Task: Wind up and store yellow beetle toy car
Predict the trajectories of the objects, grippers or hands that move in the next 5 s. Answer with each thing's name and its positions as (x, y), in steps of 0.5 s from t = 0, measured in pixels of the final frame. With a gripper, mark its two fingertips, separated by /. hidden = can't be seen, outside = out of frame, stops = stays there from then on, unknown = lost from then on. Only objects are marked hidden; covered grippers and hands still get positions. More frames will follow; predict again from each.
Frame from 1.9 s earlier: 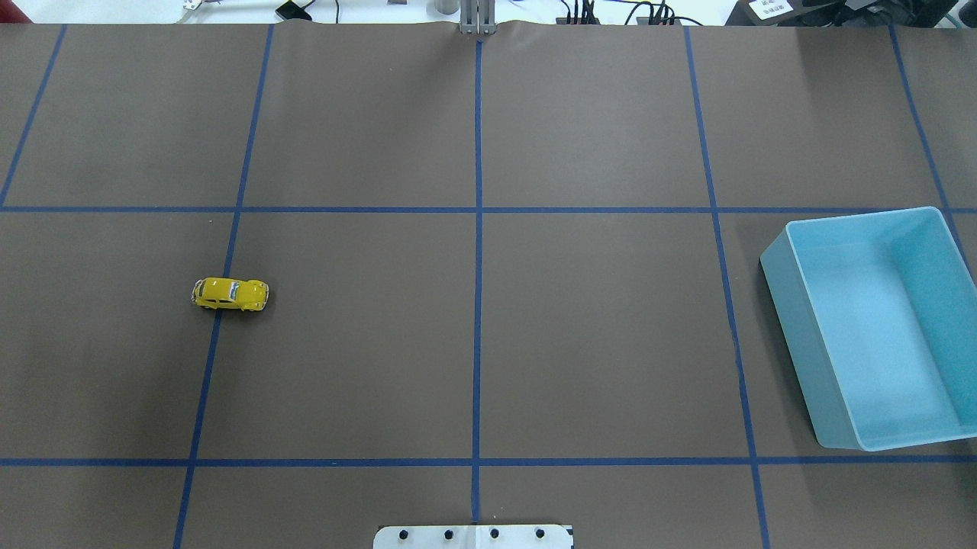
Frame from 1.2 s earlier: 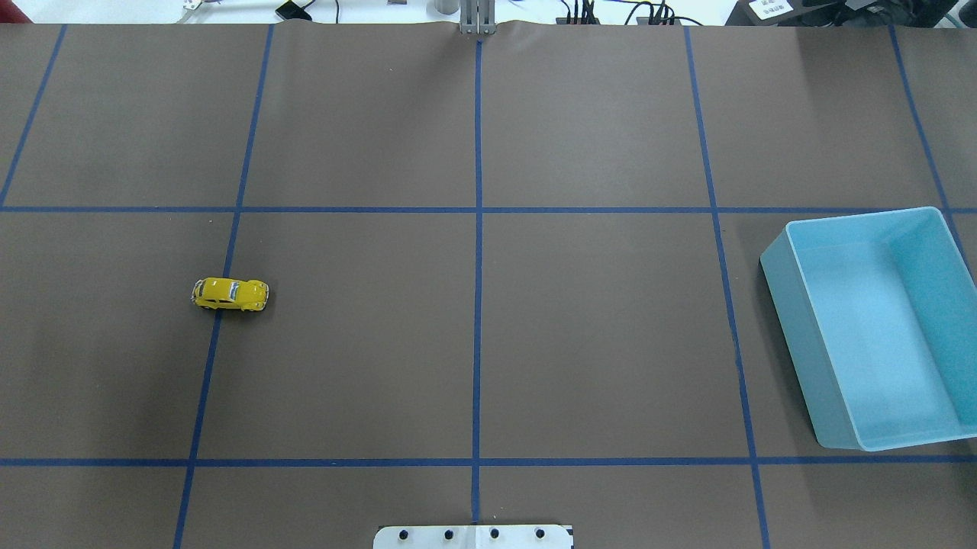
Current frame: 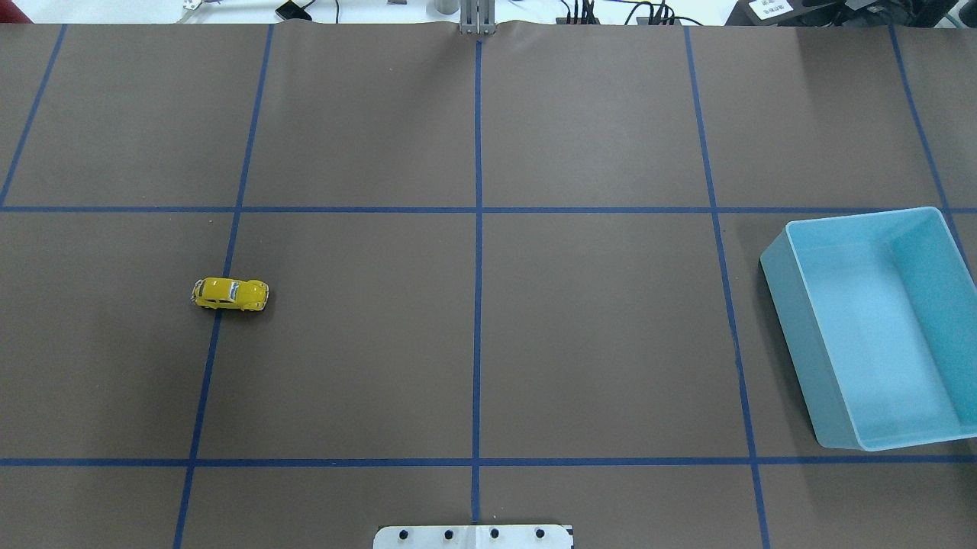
robot's left gripper: outside outside/(25, 212) (132, 236)/(151, 284) (201, 299)/(211, 353) (201, 290)/(193, 348) (191, 264)/(179, 321) (213, 251)/(202, 306) (222, 251)/(212, 304) (231, 265)/(219, 318) (231, 273)/(220, 320) (225, 274)/(220, 300)

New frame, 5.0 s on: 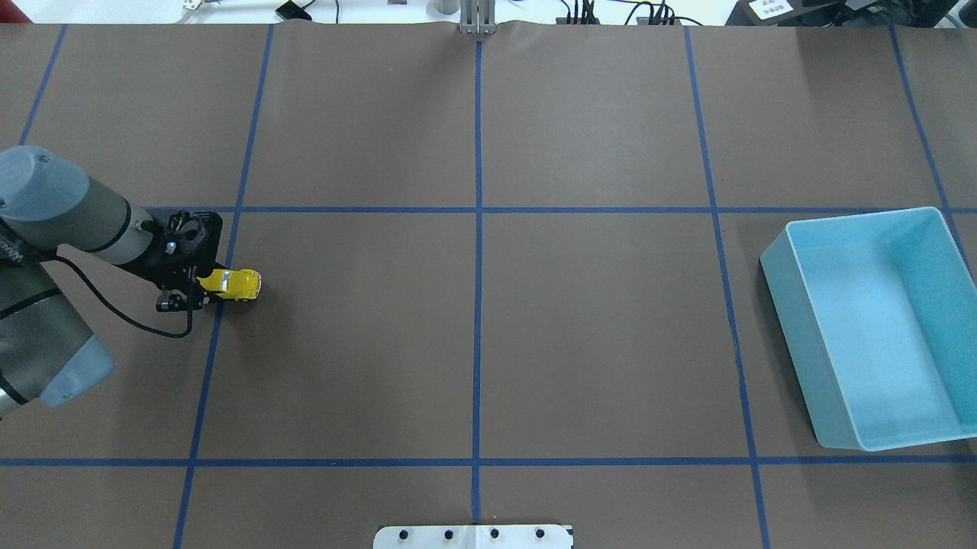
yellow beetle toy car: (226, 284) (229, 265) (252, 270) (283, 288) (284, 288) (279, 289) (274, 290) (264, 288) (255, 286) (248, 284) (239, 283)
robot's left gripper: (225, 274)/(219, 299) (225, 255)/(220, 281) (253, 262)/(249, 289) (286, 281)/(280, 307) (284, 281)/(278, 306) (279, 279)/(274, 304) (275, 281)/(269, 306) (265, 281)/(259, 307) (254, 276)/(248, 301) (249, 275)/(243, 300) (238, 274)/(232, 299)

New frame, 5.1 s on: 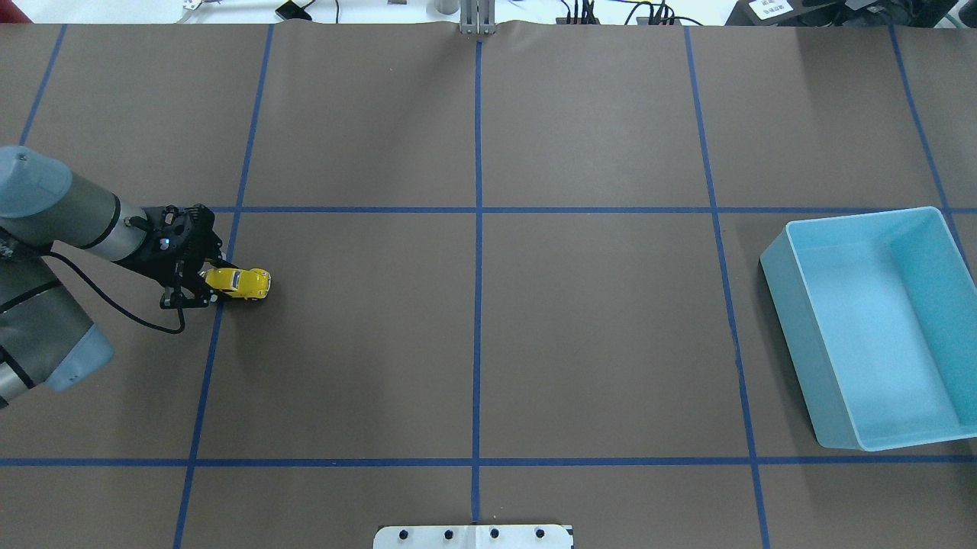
yellow beetle toy car: (237, 282) (227, 282) (217, 282) (209, 282) (215, 284) (327, 284) (403, 284) (442, 284) stops
robot's left gripper: (236, 273)/(230, 298) (222, 272)/(216, 297) (216, 273)/(209, 297) (209, 273)/(203, 298) (207, 260)/(196, 305) (199, 249)/(187, 300) (146, 228)/(138, 281) (75, 221)/(75, 274) outside outside outside
robot's right gripper: outside outside outside outside outside outside outside outside outside outside (910, 193)/(952, 162)

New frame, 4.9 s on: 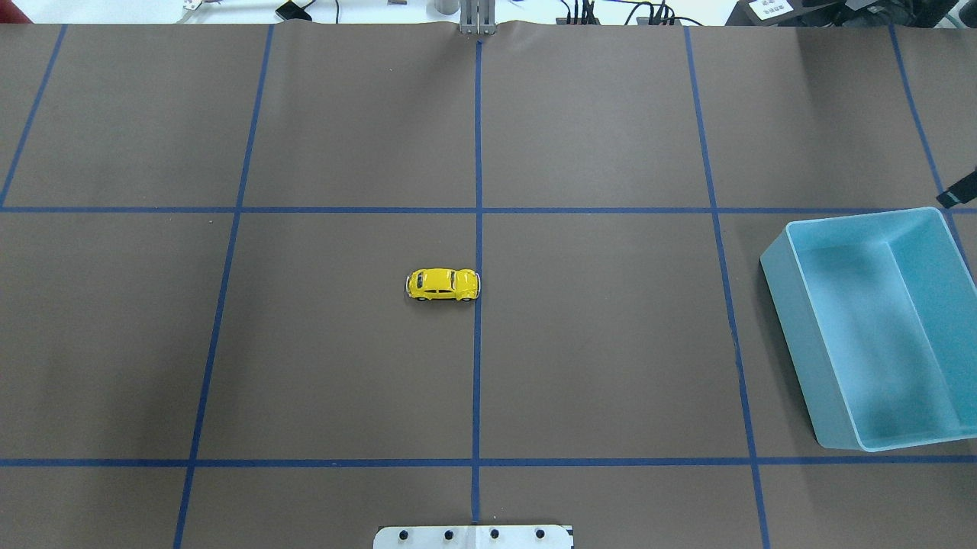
robot's right gripper: (950, 200)/outside (821, 163)/(859, 125) (756, 162)/(788, 116) (658, 246)/(678, 198) (603, 271)/(609, 218) (568, 246)/(563, 194) (502, 247)/(498, 197) (466, 286)/(465, 233) (461, 312)/(457, 258) (464, 291)/(462, 236) (455, 306)/(459, 253)

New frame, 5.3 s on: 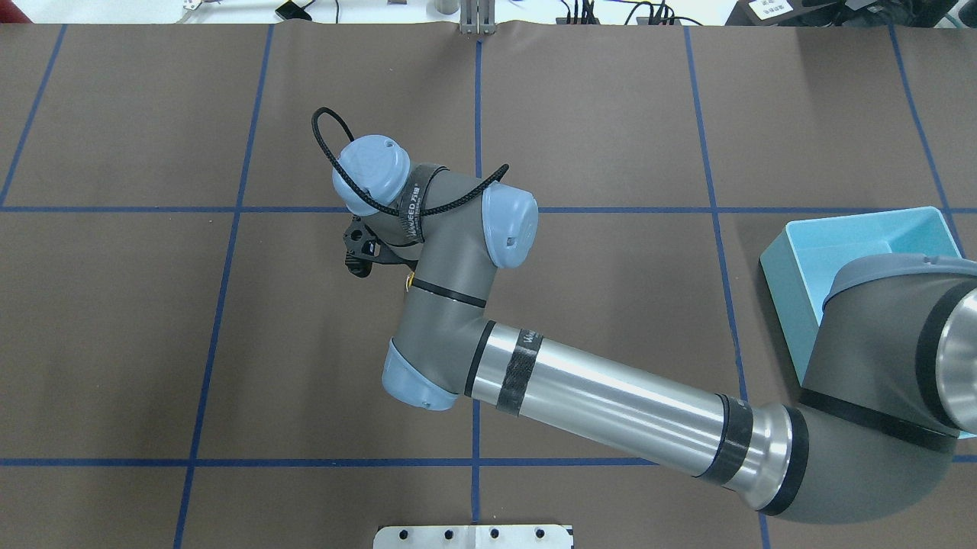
yellow beetle toy car: (443, 284) (443, 284) (442, 284) (441, 285) (447, 260) (507, 196) (608, 177) (716, 167) (763, 211) (808, 258) (841, 293)
robot's right gripper: (457, 307)/(461, 255) (458, 307)/(462, 255) (456, 306)/(459, 261) (452, 298)/(454, 269) (458, 275)/(458, 246) (516, 210)/(519, 181) (613, 178)/(619, 149) (728, 189)/(735, 160) (856, 247)/(861, 218) (885, 280)/(889, 252) (880, 290)/(885, 240)

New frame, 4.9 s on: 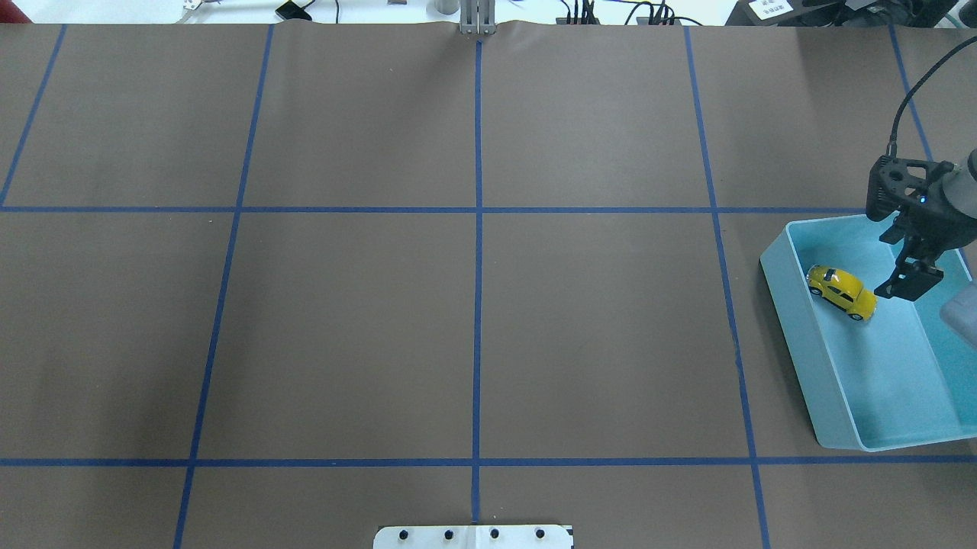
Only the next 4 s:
robot's right gripper: (879, 291)/(883, 242) (927, 259)/(940, 211) outside outside outside stops

